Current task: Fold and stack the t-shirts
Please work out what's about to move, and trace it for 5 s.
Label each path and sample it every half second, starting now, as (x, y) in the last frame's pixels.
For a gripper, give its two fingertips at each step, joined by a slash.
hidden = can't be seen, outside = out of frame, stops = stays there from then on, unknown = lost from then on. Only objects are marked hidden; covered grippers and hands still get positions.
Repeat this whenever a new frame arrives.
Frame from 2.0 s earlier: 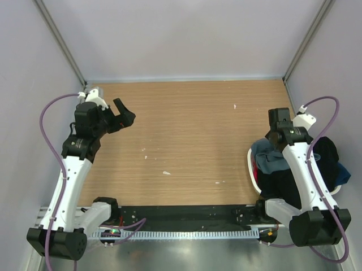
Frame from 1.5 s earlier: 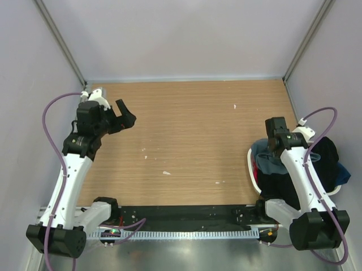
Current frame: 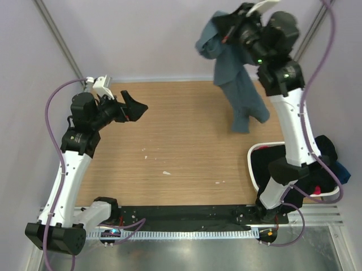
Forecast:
blue-grey t-shirt: (233, 75) (194, 108) (189, 114) (189, 114) (189, 114) (189, 114) (194, 116) (185, 117) (178, 134) (176, 140) (174, 145)
robot's left gripper: (131, 106)/(147, 106) (115, 115)/(134, 110) (135, 129)/(150, 118) (166, 139)/(183, 140) (168, 142)/(181, 146) (168, 143)/(173, 144) (163, 134)/(163, 134) (116, 106)/(116, 106) (107, 107)/(107, 106) (126, 114)/(126, 113) (122, 102)/(136, 97)
robot's right gripper: (214, 18)/(214, 18) (160, 131)/(174, 128) (198, 104)/(216, 107) (219, 125)/(234, 131) (226, 119)/(235, 124) (231, 117)/(231, 117) (245, 100)/(245, 100) (285, 57)/(285, 57) (262, 54)/(262, 54) (229, 88)/(229, 88) (218, 85)/(234, 88)

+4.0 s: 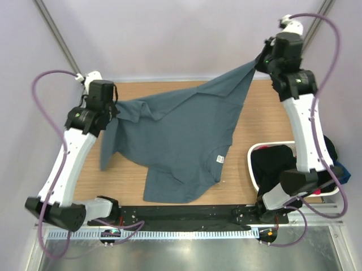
blue-grey t-shirt: (178, 135) (176, 141) (174, 146) (174, 146) (174, 146) (174, 146) (174, 146) (173, 145) (172, 143) stops
robot's left gripper: (109, 110)/(109, 110) (126, 112)/(127, 112) (123, 103)/(138, 99) (147, 133)/(157, 127) (142, 127)/(149, 120) (142, 122)/(146, 118) (144, 119)/(145, 118) (140, 109)/(140, 109) (125, 87)/(125, 86) (119, 86)/(119, 86) (110, 86)/(113, 82)
robot's right gripper: (259, 58)/(259, 58) (228, 87)/(228, 87) (218, 85)/(235, 89) (218, 106)/(235, 112) (218, 111)/(234, 118) (217, 113)/(233, 119) (215, 114)/(232, 121) (209, 117)/(225, 123) (201, 128)/(217, 131) (201, 139)/(215, 140) (209, 144)/(224, 144)

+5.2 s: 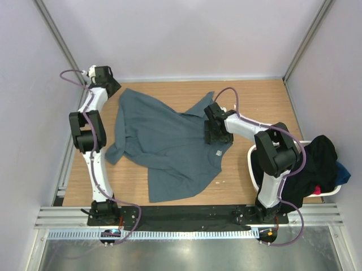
blue-grey t-shirt: (169, 144) (169, 144) (170, 144) (173, 145) (189, 149) (189, 149) (189, 149) (189, 149) (188, 149) (184, 150) (176, 152)
robot's left gripper: (108, 95)/(117, 87) (121, 123)/(133, 115) (120, 149)/(135, 140) (119, 148)/(135, 138) (130, 152)/(147, 146) (137, 172)/(151, 169) (132, 178)/(144, 174) (134, 176)/(136, 175) (122, 154)/(123, 154) (106, 170)/(106, 170) (96, 183)/(96, 172)
robot's right gripper: (211, 143)/(226, 142) (193, 125)/(211, 124) (182, 161)/(199, 157) (192, 163)/(209, 160) (215, 162)/(233, 160) (198, 143)/(216, 142) (200, 146)/(218, 145) (200, 142)/(218, 141) (201, 142)/(219, 141) (199, 145)/(217, 143) (198, 143)/(215, 141)

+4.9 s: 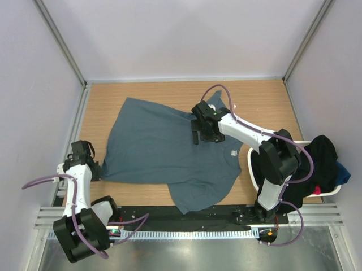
blue-grey t-shirt: (176, 151) (175, 152) (175, 152) (175, 152) (175, 152) (173, 154) (173, 154) (173, 154) (172, 154) stops
robot's left gripper: (98, 177)/(98, 176) (80, 163)/(84, 144) (132, 114)/(147, 108) (137, 123)/(152, 118) (136, 134)/(143, 131) (132, 142)/(138, 138) (129, 147)/(136, 142) (120, 123)/(133, 116) (119, 124)/(125, 120) (114, 124)/(118, 120) (113, 124)/(118, 120)
robot's right gripper: (198, 144)/(215, 142) (202, 123)/(220, 124) (203, 107)/(219, 112) (202, 111)/(213, 117) (208, 114)/(211, 115) (202, 101)/(204, 102) (172, 95)/(179, 97) (198, 90)/(208, 94) (204, 106)/(212, 110) (204, 110)/(210, 113) (204, 108)/(205, 109)

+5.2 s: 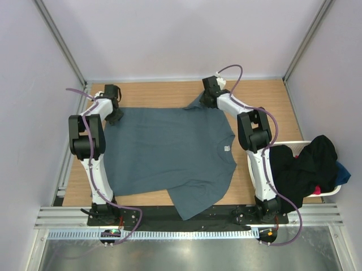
robot's left gripper: (113, 124)/(118, 120) (113, 125)/(119, 121) (112, 110)/(124, 103) (132, 138)/(146, 133) (128, 151)/(147, 144) (127, 156)/(145, 148) (126, 155)/(144, 147) stops
robot's right gripper: (202, 103)/(202, 103) (179, 80)/(190, 86) (197, 76)/(214, 81) (194, 153)/(212, 153) (191, 189)/(196, 187) (194, 196)/(194, 196) (205, 204)/(205, 204) (206, 200)/(208, 199) (184, 191)/(185, 190) (176, 194)/(176, 193) (182, 206)/(182, 206)

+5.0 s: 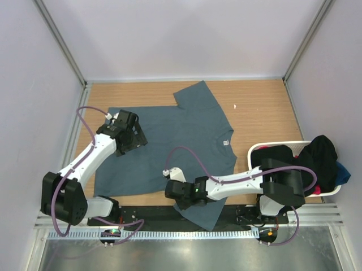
robot's left gripper: (126, 152)/(143, 144) (129, 139)/(146, 131) (130, 140)/(146, 133) (131, 152)/(146, 145) (131, 154)/(148, 147) (110, 123)/(124, 113) (107, 123)/(117, 115) (110, 121)/(114, 119) stops
robot's right gripper: (180, 205)/(180, 205) (177, 145)/(187, 143) (200, 123)/(212, 125) (201, 133)/(212, 135) (206, 141)/(218, 143) (208, 85)/(222, 91) (212, 91)/(225, 98) (205, 87)/(218, 93) (200, 84)/(212, 89) (201, 89)/(210, 91) (205, 91)/(207, 91)

